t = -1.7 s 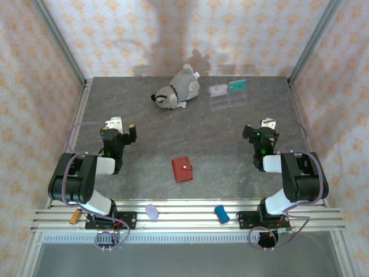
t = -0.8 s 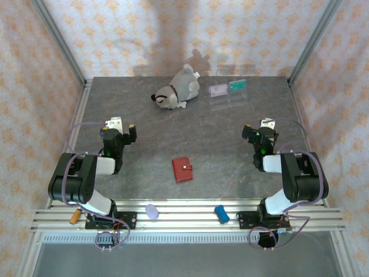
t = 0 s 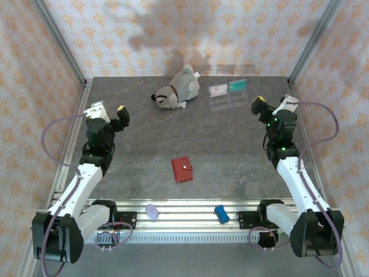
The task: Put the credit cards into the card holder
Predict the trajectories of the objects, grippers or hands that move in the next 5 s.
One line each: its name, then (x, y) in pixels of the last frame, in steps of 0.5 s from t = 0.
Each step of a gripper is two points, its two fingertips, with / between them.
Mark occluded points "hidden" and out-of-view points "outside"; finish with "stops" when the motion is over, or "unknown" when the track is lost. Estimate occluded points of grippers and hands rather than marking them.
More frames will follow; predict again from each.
clear acrylic card stand: (228, 96) (228, 96) (228, 96) (228, 96) (228, 96) (228, 96) (226, 97) (209, 117) (190, 129) (187, 131) (188, 132)
teal credit card: (238, 85) (238, 85) (238, 85) (238, 85) (238, 85) (238, 85) (235, 86) (217, 105) (198, 117) (194, 119) (194, 119)
pale pink credit card: (219, 90) (219, 90) (219, 90) hidden hidden hidden hidden hidden hidden hidden (175, 130)
robot's left gripper: (99, 114)/(121, 108) (114, 128)/(132, 121) (125, 131)/(143, 125) (126, 135)/(144, 128) (126, 137)/(144, 131) (126, 139)/(143, 132) (125, 139)/(143, 133) (124, 139)/(142, 132) (125, 142)/(142, 134) (132, 141)/(147, 134) (149, 162)/(161, 157)
robot's right gripper: (261, 99)/(281, 108) (234, 107)/(249, 113) (209, 99)/(220, 100) (205, 97)/(212, 96) (209, 100)/(213, 99) (210, 99)/(213, 98) (210, 101)/(212, 101) (195, 127)/(196, 126) (174, 142)/(175, 139) (182, 151)/(187, 145) (185, 164)/(196, 162)

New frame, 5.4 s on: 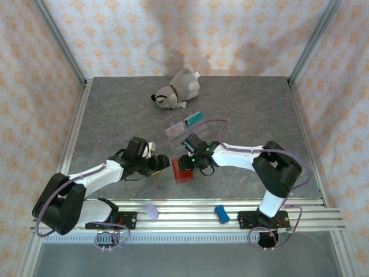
robot's left gripper: (160, 169)/(170, 165) (167, 169)/(175, 164) (172, 167)/(173, 167) (173, 163)/(173, 163) (173, 161)/(173, 161) (171, 163)/(171, 163) (168, 168)/(176, 164) (170, 165)/(180, 161) (167, 164)/(178, 158) (165, 165)/(177, 159) (164, 164)/(173, 160)
robot's right gripper: (182, 167)/(191, 165) (181, 167)/(187, 167) (180, 168)/(187, 167) (182, 168)/(191, 164) (182, 164)/(186, 163) (187, 161)/(187, 161) (197, 160)/(197, 160) (188, 158)/(188, 158) (187, 159)/(187, 159) (184, 160)/(184, 160) (188, 160)/(188, 160)

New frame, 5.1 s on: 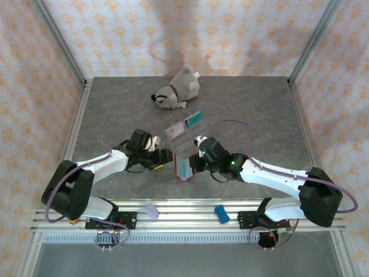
robot's left gripper: (163, 164)/(173, 160) (164, 163)/(172, 160) (166, 162)/(171, 160) (166, 162)/(175, 158) (166, 163)/(171, 161) (168, 164)/(168, 164) (170, 163)/(170, 163) (171, 161)/(171, 161) (171, 161)/(171, 161) (170, 162)/(170, 162) (169, 165)/(170, 165)
robot's right gripper: (190, 160)/(190, 160) (194, 162)/(202, 160) (184, 160)/(197, 156) (179, 172)/(190, 169) (182, 170)/(190, 168) (190, 164)/(201, 162) (176, 172)/(188, 169) (175, 172)/(189, 169) (174, 171)/(188, 169) (183, 167)/(194, 165) (188, 165)/(198, 163)

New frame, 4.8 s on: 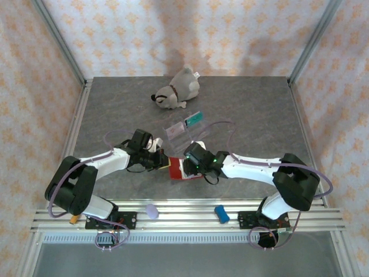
robot's left gripper: (170, 164)/(170, 164) (169, 165)/(169, 165) (169, 167)/(169, 167) (168, 168)/(168, 168) (168, 168)/(168, 168) (168, 168)/(168, 168) (166, 168)/(170, 167) (163, 164)/(167, 162) (159, 153)/(167, 151) (156, 140)/(165, 137) (152, 143)/(163, 141)
robot's right gripper: (188, 166)/(198, 164) (189, 166)/(201, 165) (189, 173)/(200, 174) (190, 170)/(201, 173) (190, 171)/(201, 174) (182, 169)/(190, 172) (174, 167)/(182, 170) (187, 158)/(197, 159) (192, 116)/(203, 116) (190, 115)/(199, 120) (188, 111)/(194, 117)

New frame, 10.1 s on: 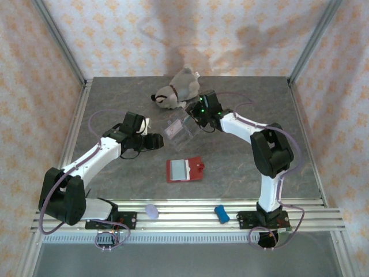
teal credit card: (189, 115) (188, 114) (187, 114) (186, 113) (184, 111) hidden hidden hidden (180, 108) hidden hidden
robot's left gripper: (152, 145)/(162, 143) (152, 145)/(162, 143) (151, 145)/(162, 143) (157, 122)/(171, 120) (171, 130)/(183, 127) (165, 129)/(177, 126) (160, 131)/(171, 128) stops
robot's right gripper: (188, 111)/(192, 115) (188, 111)/(189, 113) (184, 106)/(190, 114) (181, 105)/(188, 113) (178, 106)/(184, 112) (180, 111)/(183, 113) (179, 109)/(181, 111) (180, 111)/(180, 111) (181, 111)/(181, 111) (183, 110)/(184, 111) (177, 108)/(182, 112)

